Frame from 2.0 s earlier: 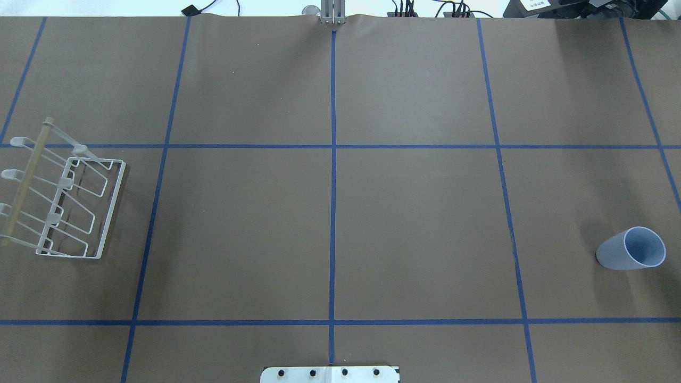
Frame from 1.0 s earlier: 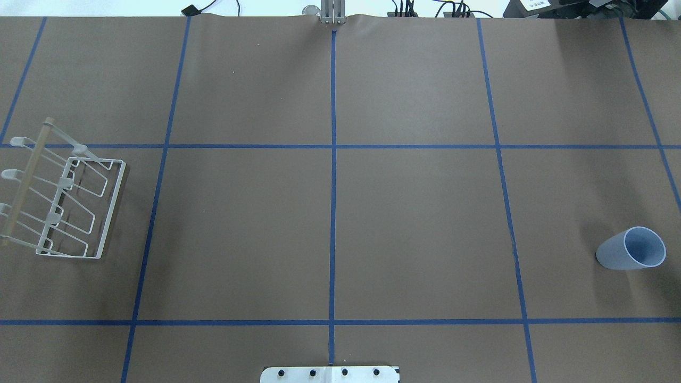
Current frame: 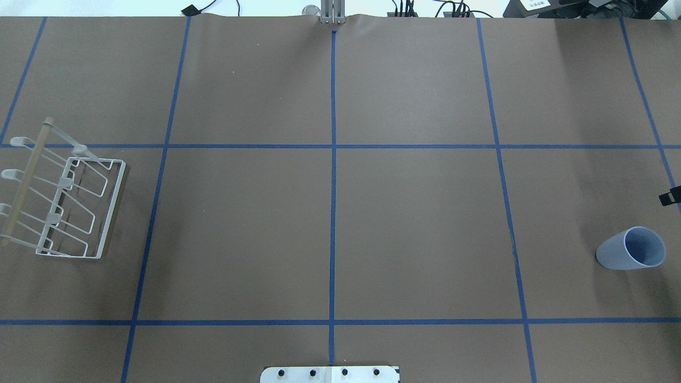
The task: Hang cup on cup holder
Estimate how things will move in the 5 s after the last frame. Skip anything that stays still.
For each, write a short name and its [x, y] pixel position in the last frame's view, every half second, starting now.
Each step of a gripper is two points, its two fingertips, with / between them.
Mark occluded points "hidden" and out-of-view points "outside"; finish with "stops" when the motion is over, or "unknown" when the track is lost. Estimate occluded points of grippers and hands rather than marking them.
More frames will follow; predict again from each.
light blue cup: [631, 249] [631, 249] [631, 249] [631, 249] [629, 247] [626, 242] [623, 229] [596, 197] [523, 162] [448, 152] [396, 162]
robot's left gripper: outside outside outside outside outside outside outside outside outside/[2, 103] [65, 114]/[93, 103] [123, 118]/[149, 105]
robot's right gripper: [663, 200]/outside [655, 228]/outside [647, 240]/outside [643, 243]/[678, 232] [635, 249]/[666, 238] [638, 243]/[646, 241] [645, 221]/[646, 221] [617, 198]/[619, 198] [542, 161]/[543, 161] [459, 161]/[461, 163] [406, 177]/[408, 179]

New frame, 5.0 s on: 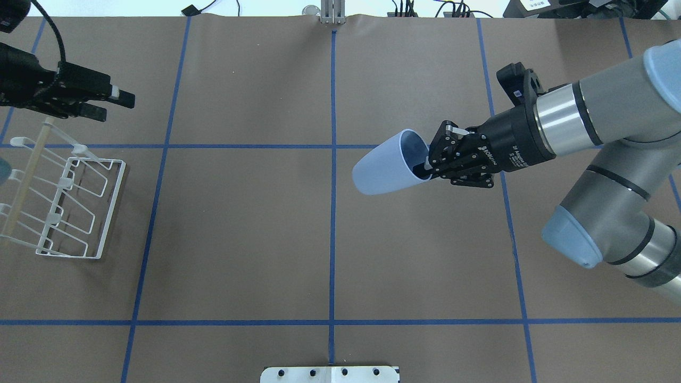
light blue cup: [393, 163] [358, 162] [341, 149] [326, 139] [314, 133] [308, 136] [303, 135] [297, 135] [288, 135] [284, 137] [282, 139]
robot's left gripper: [128, 120]/[153, 106] [173, 133]/[195, 109] [197, 142]/[213, 103] [219, 162]/[232, 121] [232, 161]/[243, 113] [239, 155]/[242, 100] [240, 157]/[229, 96] [245, 160]/[230, 94] [260, 175]/[247, 110] [267, 175]/[254, 110] [269, 173]/[257, 112]
robot's right gripper: [404, 178]/[406, 179] [379, 179]/[380, 181] [364, 170]/[365, 172] [346, 157]/[348, 160] [340, 157]/[341, 160] [334, 162]/[335, 165] [327, 161]/[328, 163] [320, 161]/[321, 164] [311, 160]/[312, 163] [308, 164]/[308, 166] [305, 166]/[306, 169]

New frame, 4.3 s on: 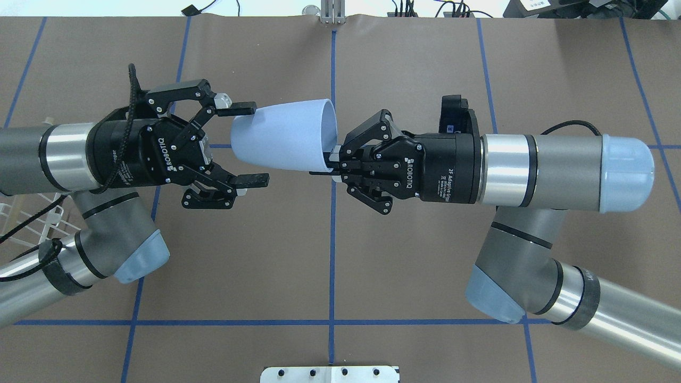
light blue cup: [285, 136] [283, 138] [280, 140] [275, 138] [224, 102] [162, 86] [96, 72] [42, 57] [19, 65] [27, 98] [42, 115]
robot's left gripper: [266, 175]/[253, 110] [268, 174]/[255, 110] [270, 168]/[260, 117] [265, 165]/[254, 113] [218, 112]/[206, 67] [154, 100]/[157, 71] [65, 74]/[82, 54] [17, 60]/[40, 48] outside/[9, 48] outside/[27, 87] [20, 111]/[61, 114]
robot's right gripper: [309, 162]/[310, 165] [305, 165]/[306, 168] [305, 167]/[306, 172] [316, 134]/[326, 185] [367, 100]/[377, 151] [456, 84]/[472, 116] [532, 79]/[553, 100] [579, 96]/[609, 100] [607, 99]/[641, 96] [636, 114]/[671, 108] [674, 128]/outside

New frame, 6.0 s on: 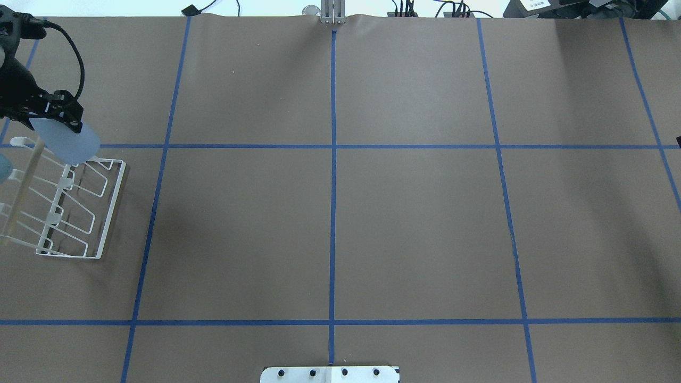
light blue cup: [67, 138] [74, 144] [80, 149] [92, 159] [99, 164] stops
robot's left gripper: [42, 127]/[79, 130] [48, 129]/[84, 132] [58, 139]/[93, 142] [54, 141]/[96, 145] [38, 129]/[83, 135] outside outside outside outside outside outside
robot's right gripper: [680, 144]/outside [680, 144]/outside [679, 144]/outside [678, 143]/outside [679, 142]/outside outside outside outside outside outside outside

